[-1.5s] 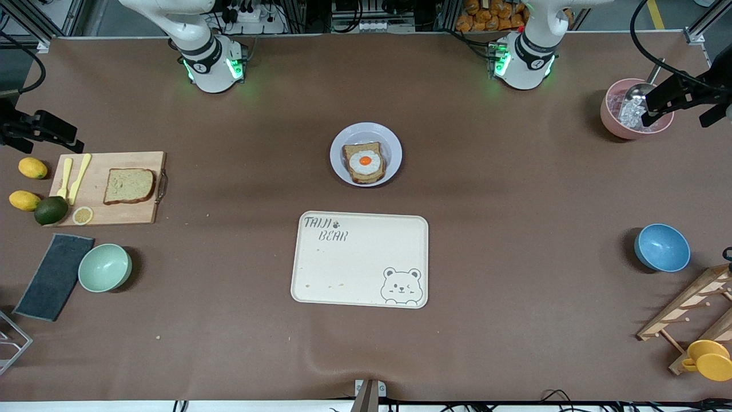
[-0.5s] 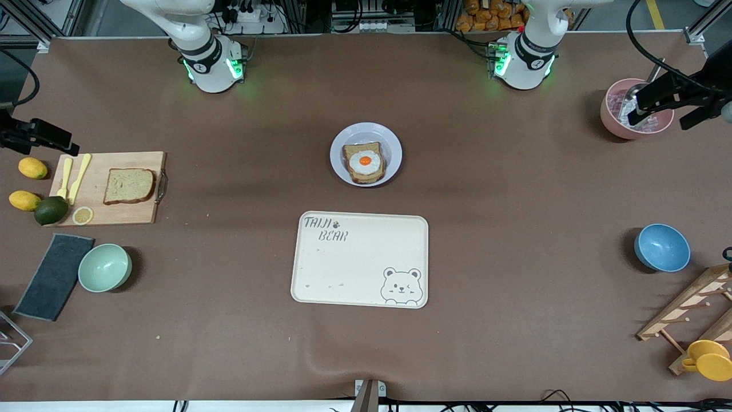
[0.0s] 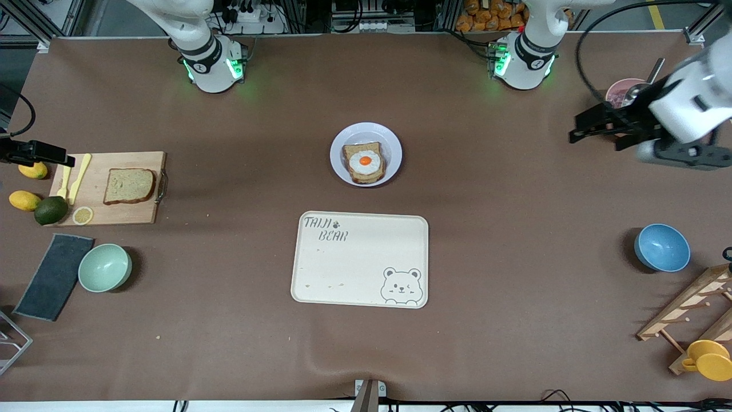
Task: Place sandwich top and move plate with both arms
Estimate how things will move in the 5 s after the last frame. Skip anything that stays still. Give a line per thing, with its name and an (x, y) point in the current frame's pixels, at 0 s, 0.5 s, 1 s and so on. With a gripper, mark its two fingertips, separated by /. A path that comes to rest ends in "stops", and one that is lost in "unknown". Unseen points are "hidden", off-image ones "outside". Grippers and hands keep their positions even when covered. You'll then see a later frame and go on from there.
plain bread slice: (129, 185) (129, 185) (129, 185) (129, 185) (129, 185) (129, 185) (133, 183) (137, 181) (154, 181) (209, 179) (269, 174)
robot's left gripper: (574, 139)/(616, 145) (510, 149)/(553, 153) (493, 161)/(534, 162) (506, 171)/(546, 171) (553, 170)/(600, 170) (587, 155)/(636, 158) (591, 149)/(640, 150) (590, 149)/(639, 150) (586, 151)/(633, 152) (584, 151)/(631, 153) (581, 154)/(628, 156)
robot's right gripper: (34, 162)/(72, 162) (41, 164)/(70, 162) (57, 165)/(79, 164) (86, 178)/(101, 176) (93, 184)/(108, 181) (106, 189)/(116, 187) (110, 188)/(112, 188) (115, 185)/(117, 184) (127, 186)/(129, 185) (185, 187)/(187, 186) (248, 180)/(250, 179)

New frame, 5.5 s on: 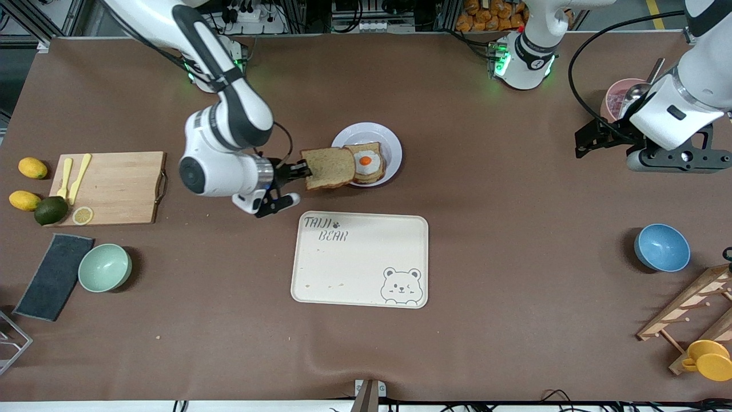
plain bread slice: (328, 168) (360, 157) (365, 156) stops
robot's left gripper: (578, 154)/(625, 156) (574, 154)/(620, 156) (568, 155)/(614, 158) (558, 156)/(600, 159) (547, 155)/(587, 158) (549, 152)/(576, 162) (513, 165)/(528, 179) (472, 164)/(485, 180) (434, 161)/(446, 178) (405, 158)/(416, 175) (391, 155)/(402, 171)
robot's right gripper: (309, 172)/(310, 172) (340, 160)/(342, 159) (345, 157)/(347, 157) (345, 157)/(350, 155) (334, 163)/(356, 156) (283, 180)/(310, 174) (168, 199)/(198, 191) (86, 207)/(119, 196) (49, 179)/(88, 167) (51, 158)/(93, 151) (33, 158)/(78, 157)

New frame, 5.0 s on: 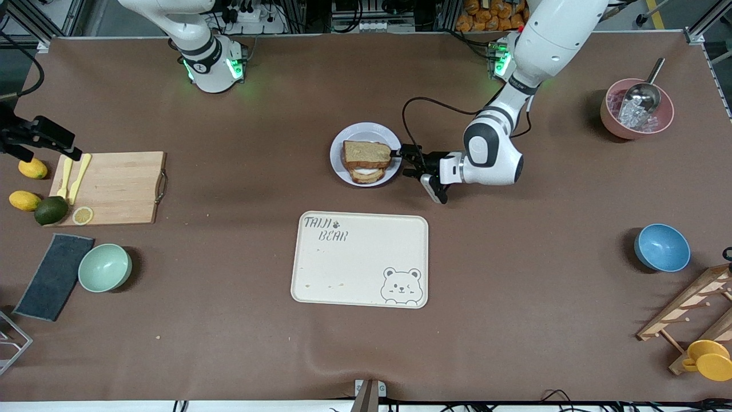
plain bread slice: (367, 154) (367, 154) (368, 154) (371, 148) (372, 147) (372, 147) (375, 152) (382, 152) (391, 165) (397, 187) (400, 217)
round white plate: (366, 154) (366, 154) (366, 154) (365, 153) (365, 153) (365, 153) (369, 158) (376, 159) (382, 172) (385, 194) (387, 224)
bread slice with fried egg: (364, 162) (364, 162) (364, 162) (364, 162) (363, 162) (363, 163) (367, 168) (373, 169) (380, 183) (385, 206) (390, 236)
robot's left gripper: (391, 155)/(403, 171) (392, 156)/(402, 173) (390, 157)/(400, 171) (390, 159)/(392, 162) (390, 159)/(391, 161) (390, 159)/(391, 161) (395, 162)/(396, 164) (402, 163)/(402, 164) (411, 170)/(411, 172) (423, 197)/(423, 198) (422, 223)/(422, 224)

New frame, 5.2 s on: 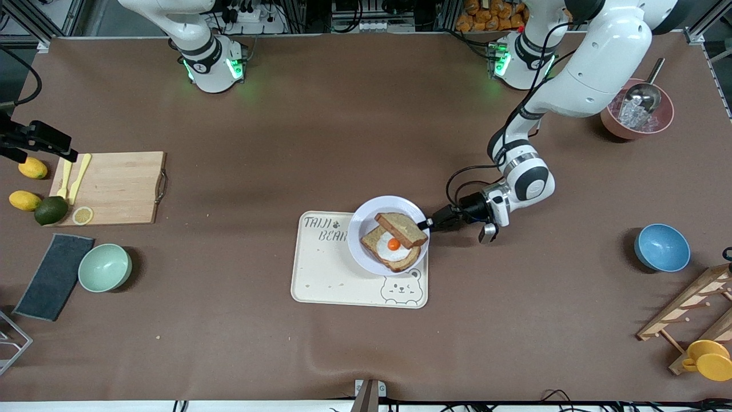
plain bread slice: (401, 229) (384, 247) (385, 254) (378, 254) stops
round white plate: (388, 236) (373, 251) (374, 259) stops
bread slice with fried egg: (391, 247) (377, 264) (377, 271) stops
robot's left gripper: (419, 228)/(419, 229) (403, 242)/(403, 242) (403, 249)/(403, 249) (404, 249)/(407, 253) (414, 246)/(421, 252) (431, 251)/(443, 253) (497, 267)/(519, 273) (551, 264)/(580, 275) (596, 227)/(633, 237) (612, 177)/(655, 179) (608, 135)/(659, 138)

